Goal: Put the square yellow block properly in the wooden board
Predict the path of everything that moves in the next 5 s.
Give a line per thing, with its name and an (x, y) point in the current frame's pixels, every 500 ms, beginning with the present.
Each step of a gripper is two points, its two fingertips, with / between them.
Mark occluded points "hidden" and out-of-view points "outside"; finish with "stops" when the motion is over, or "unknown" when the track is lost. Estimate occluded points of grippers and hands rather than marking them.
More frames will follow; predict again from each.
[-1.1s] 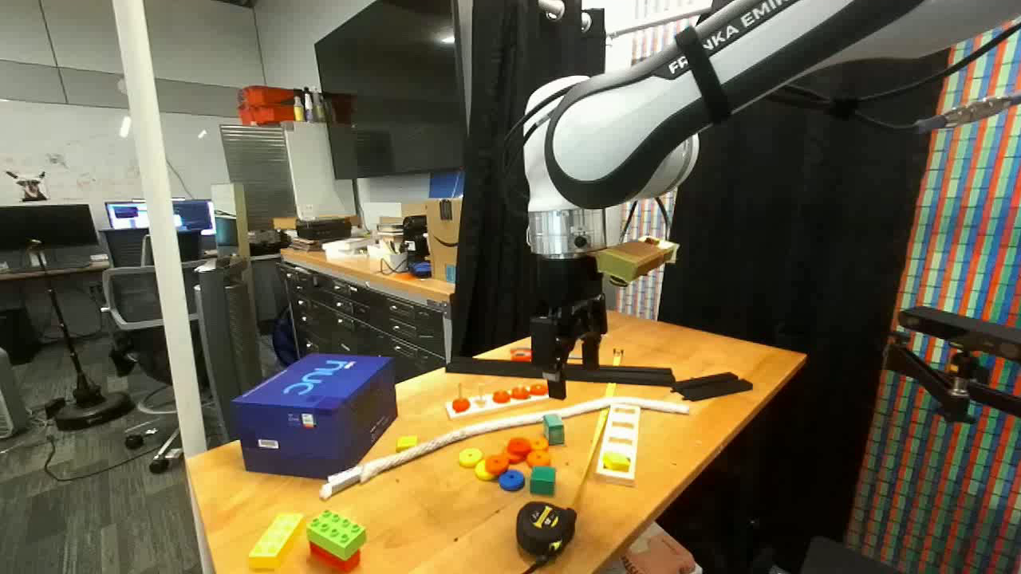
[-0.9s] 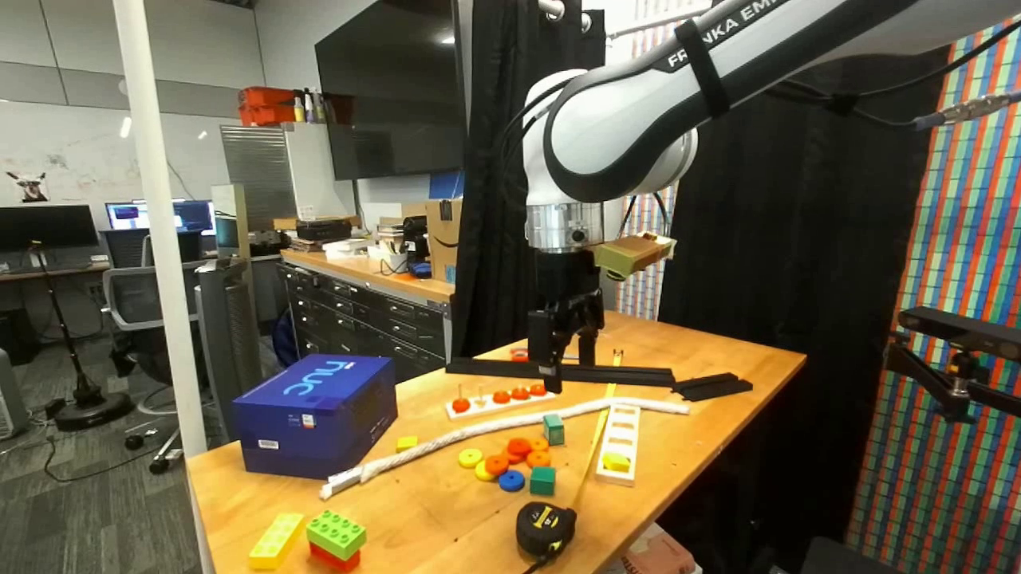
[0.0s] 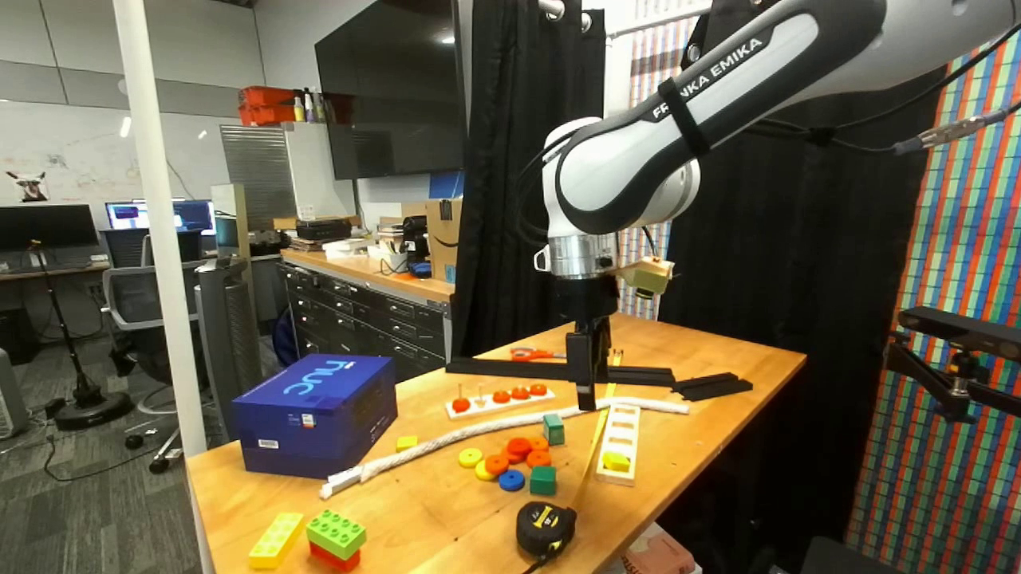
gripper: (601, 382)/(589, 408) (621, 400)/(624, 422) (619, 423)/(637, 440) (622, 430)/(649, 446) (610, 436)/(639, 454) (603, 441)/(630, 464) (603, 443)/(630, 467) (605, 449)/(619, 463) (606, 450)/(615, 459) (609, 446)/(614, 456) (618, 443)/(619, 453)

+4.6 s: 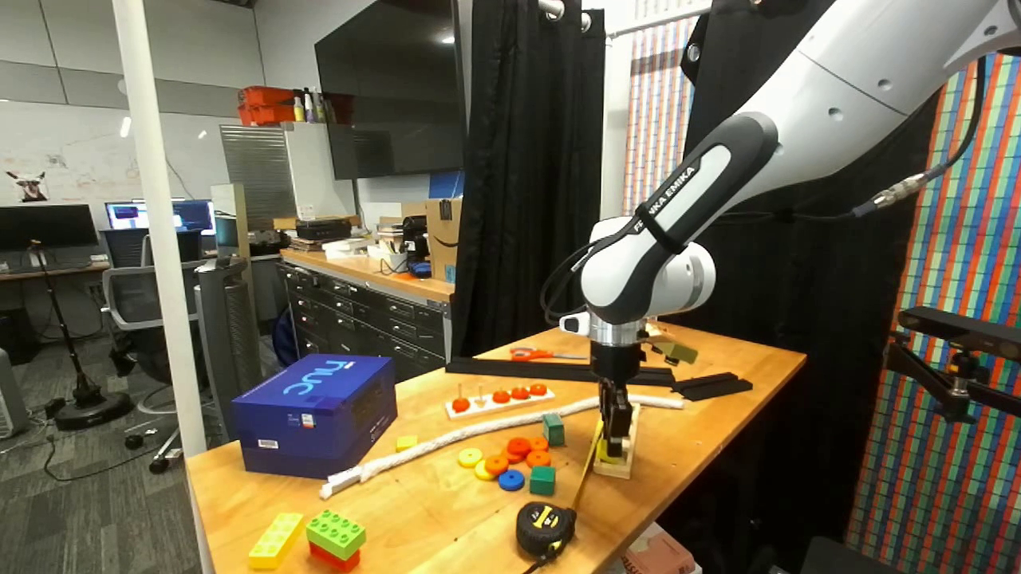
gripper: (610, 445)/(615, 455) (620, 443)/(621, 453) (627, 444)/(627, 454) (626, 444)/(626, 453) (626, 448)/(626, 458) (625, 438)/(624, 460) (615, 400)/(606, 423) (631, 302)/(604, 314) (715, 215)/(675, 216) (802, 236)/(761, 238) (828, 282)/(794, 289)

